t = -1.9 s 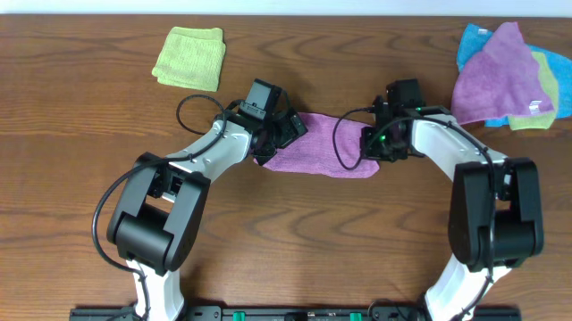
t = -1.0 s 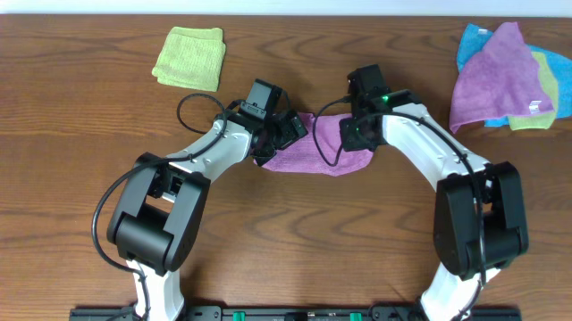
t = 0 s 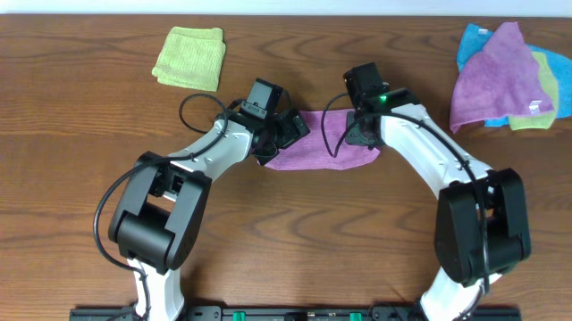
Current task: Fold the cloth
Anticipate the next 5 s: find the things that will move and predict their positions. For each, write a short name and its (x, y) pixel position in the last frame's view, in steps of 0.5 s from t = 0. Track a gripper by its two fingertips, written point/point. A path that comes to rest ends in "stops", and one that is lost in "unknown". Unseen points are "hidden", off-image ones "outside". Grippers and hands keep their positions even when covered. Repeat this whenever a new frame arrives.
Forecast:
purple cloth: (321, 140) (319, 137) (317, 136) (315, 135) (315, 135) (308, 135) (299, 128) (289, 123) (283, 122) (281, 122) (278, 122)
robot's left gripper: (279, 149)/(309, 129) (278, 140)/(305, 119) (282, 132)/(309, 111) (259, 115)/(285, 92) (181, 174)/(222, 162) (165, 176)/(208, 169) (160, 181)/(204, 174) (158, 184)/(202, 177) stops
robot's right gripper: (367, 135)/(367, 135) (364, 136)/(364, 136) (364, 136)/(364, 136) (364, 136)/(364, 136) (365, 137)/(365, 137) (345, 130)/(345, 130) (329, 111)/(329, 111) (301, 106)/(301, 106) (277, 117)/(277, 117) (271, 116)/(271, 116) (258, 120)/(259, 120)

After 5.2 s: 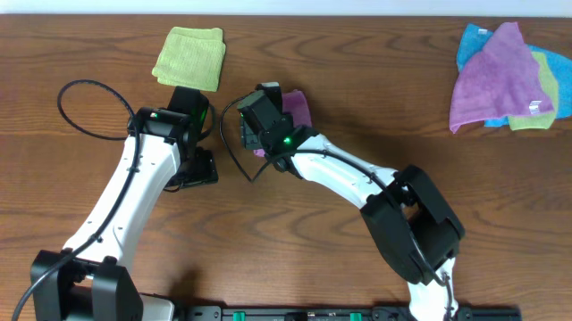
robot's left gripper: (156, 185)/(201, 178) (180, 170)/(223, 162) (265, 134)/(302, 133) (263, 137)/(301, 127) (263, 139)/(301, 130) (264, 140)/(302, 131) (265, 137)/(303, 131) (265, 137)/(303, 131) (262, 136)/(301, 130) (266, 161)/(291, 129) (274, 179)/(283, 145)
robot's right gripper: (241, 124)/(276, 121) (271, 106)/(313, 104) (415, 89)/(468, 99) (448, 159)/(513, 155) (434, 208)/(491, 214) (420, 216)/(469, 227) (413, 224)/(459, 235) (408, 225)/(451, 234) stops

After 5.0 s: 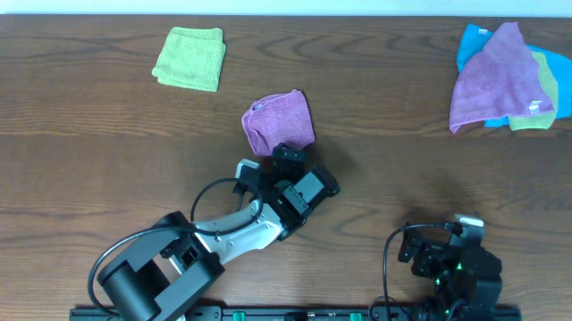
purple cloth: (279, 123) (279, 123) (277, 119) (265, 110) (246, 98) (202, 68) (173, 21) (179, 18) (184, 25) (187, 34) (189, 47)
robot's left gripper: (274, 179)/(283, 145) (273, 166)/(277, 132) (274, 143)/(275, 121) (273, 135)/(273, 134) (252, 108)/(252, 107) (193, 62)/(193, 62) (163, 13)/(162, 12) (174, 4)/(175, 2) (178, 12)/(178, 10) (182, 22)/(182, 20) (185, 49)/(187, 41)

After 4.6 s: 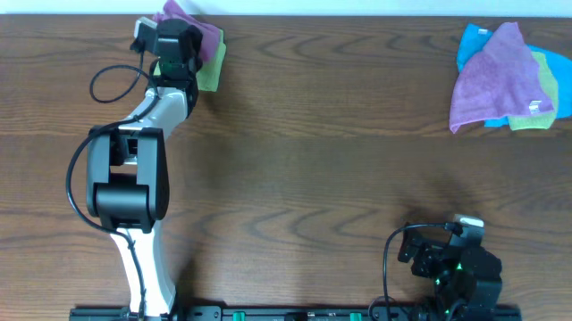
purple cloth: (188, 36) (189, 50) (189, 57) stops
robot's left gripper: (184, 30)/(185, 27) (183, 55)/(188, 41) (180, 103)/(191, 69) (156, 10)/outside (175, 54)/(188, 25) (170, 15)/outside (188, 73)/(202, 33) (177, 106)/(172, 65) (166, 75)/(162, 43) (177, 81)/(173, 41) (177, 91)/(176, 55)

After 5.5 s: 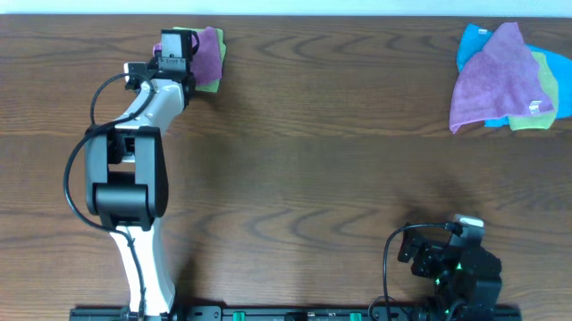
robot's left gripper: (169, 82)/(168, 56) (167, 53)/(167, 41) (166, 61)/(166, 49) (164, 48)/(165, 37) (164, 63)/(167, 33) (160, 57)/(171, 24) (164, 46)/(169, 36) (163, 58)/(171, 43) (157, 71)/(174, 39) (165, 96)/(184, 64) (163, 54)/(182, 17)

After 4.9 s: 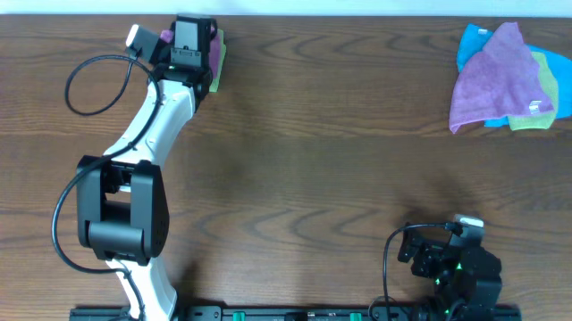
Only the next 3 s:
robot's left gripper: (158, 68)/(176, 31) (165, 52)/(183, 20) (159, 30)/(179, 2) (120, 23)/outside (126, 150)/(177, 148) (153, 227)/(197, 230) (149, 229)/(194, 229)

